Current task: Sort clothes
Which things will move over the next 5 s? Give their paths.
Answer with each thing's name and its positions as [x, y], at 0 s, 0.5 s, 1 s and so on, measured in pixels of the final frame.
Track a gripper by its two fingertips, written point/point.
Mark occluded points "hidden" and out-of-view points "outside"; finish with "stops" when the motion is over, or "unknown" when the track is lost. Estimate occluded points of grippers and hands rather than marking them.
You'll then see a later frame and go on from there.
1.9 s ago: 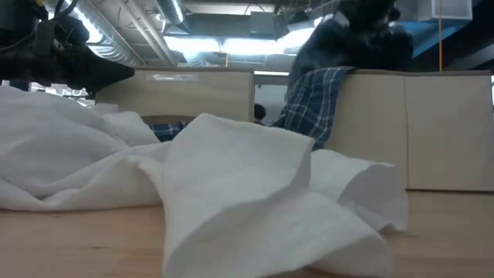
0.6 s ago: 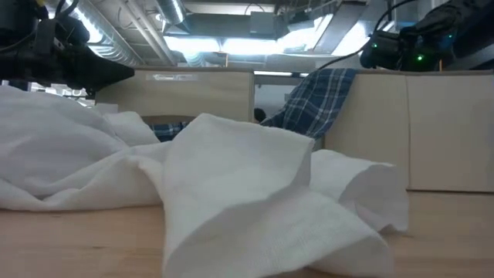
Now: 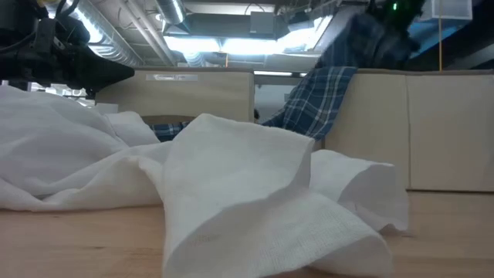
blue plaid garment: [313, 100] [313, 100] [313, 100] [313, 103] [307, 117] [303, 125] [303, 125] [303, 125] [302, 126] stops
robot's right gripper: [360, 59]/[371, 63] [386, 59]/[398, 58] [370, 27]/[380, 34] [320, 26]/[324, 39] [345, 117]/[353, 118] [342, 103]/[350, 106] [327, 23]/[332, 35] [320, 15]/[320, 17] [313, 102]/[301, 86] [312, 135]/[299, 117] [296, 138]/[288, 122]

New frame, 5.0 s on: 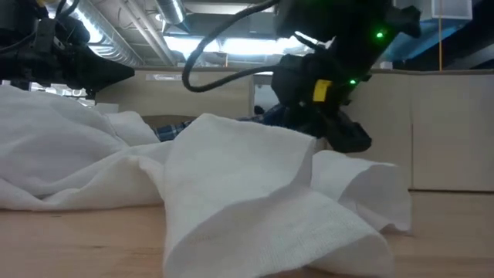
blue plaid garment: [299, 128] [310, 98] [320, 67] [330, 37] hidden hidden hidden hidden hidden hidden hidden
robot's right gripper: [296, 138]/[288, 122] [286, 117]/[286, 116] [296, 17]/[296, 17] outside [375, 51]/[375, 51] [380, 131]/[380, 131] [379, 150]/[379, 150] [370, 125]/[378, 125] [349, 63]/[357, 66] [325, 116]/[333, 117] [329, 149]/[337, 150]

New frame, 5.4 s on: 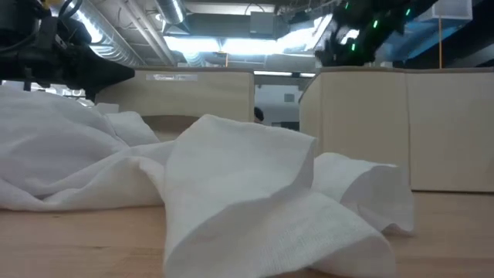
white garment: [197, 182] [197, 182] [197, 182] [197, 182] [197, 182] [197, 182] [197, 181] [195, 177] [194, 173] [201, 165] [185, 127]
robot's left gripper: [134, 74]/[134, 74] [137, 70]/[133, 59] [124, 51]/[111, 21] [133, 4]/outside outside [116, 74]/[97, 53] [66, 122]/[42, 107] [118, 155]/[121, 165] [138, 189]/[141, 200] [125, 157]/[124, 158] [145, 35]/[144, 34]
robot's right gripper: [318, 86]/[325, 89] [308, 38]/[313, 43] [312, 21]/[316, 27] [307, 27]/[312, 32] [301, 54]/[307, 53] [299, 56]/[304, 56] [297, 57]/[302, 58] [297, 57]/[302, 58] [294, 67]/[299, 67] [296, 69]/[299, 70] [296, 76]/[297, 78]

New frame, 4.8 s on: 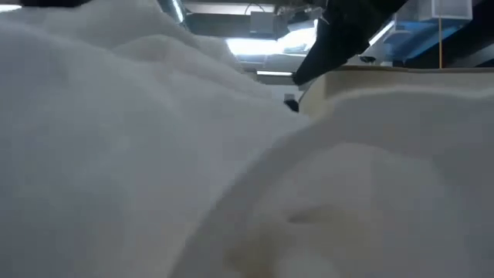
white garment: [208, 158] [151, 81] [179, 48] [176, 55] [172, 62] [170, 75] [170, 104] hidden hidden hidden hidden
robot's left gripper: [137, 62]/[136, 61] outside outside outside outside [198, 50]/[198, 51] [215, 98]/[215, 98] [206, 137]/[206, 138] [199, 134]/[199, 137] [200, 61]/[201, 58] [170, 11]/outside
robot's right gripper: [295, 75]/[297, 76] [296, 75]/[298, 78] [296, 75]/[297, 77] [295, 74]/[296, 76] [293, 72]/[295, 75] [293, 72]/[295, 74] [290, 69]/[292, 72] [290, 69]/[292, 72] [290, 69]/[292, 72] [288, 67]/[291, 70] [282, 63]/[285, 66]

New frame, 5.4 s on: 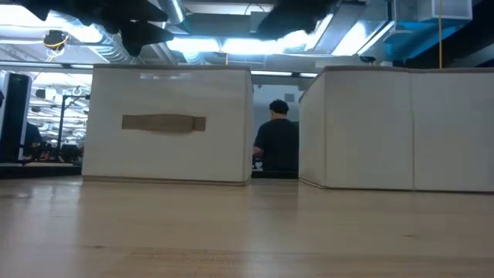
robot's left gripper: [172, 34]/[167, 18] [163, 30]/[157, 14] [152, 38]/[142, 18] outside [120, 12]/outside [143, 64]/[134, 47] [141, 63]/[129, 45] [142, 69]/[132, 52] [142, 69]/[132, 53] [143, 73]/[133, 57] [143, 74]/[135, 59]
robot's right gripper: [258, 26]/[260, 30] outside outside outside outside [376, 18]/[375, 19] [385, 43]/[385, 44] [383, 50]/[382, 51] [390, 45]/[390, 46] [400, 48]/[399, 49] [406, 56]/[405, 56]

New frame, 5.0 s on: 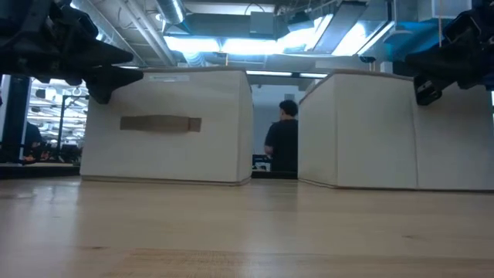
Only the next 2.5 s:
robot's left gripper: [143, 74]/[135, 59] [146, 85]/[140, 72] [145, 89]/[140, 77] stops

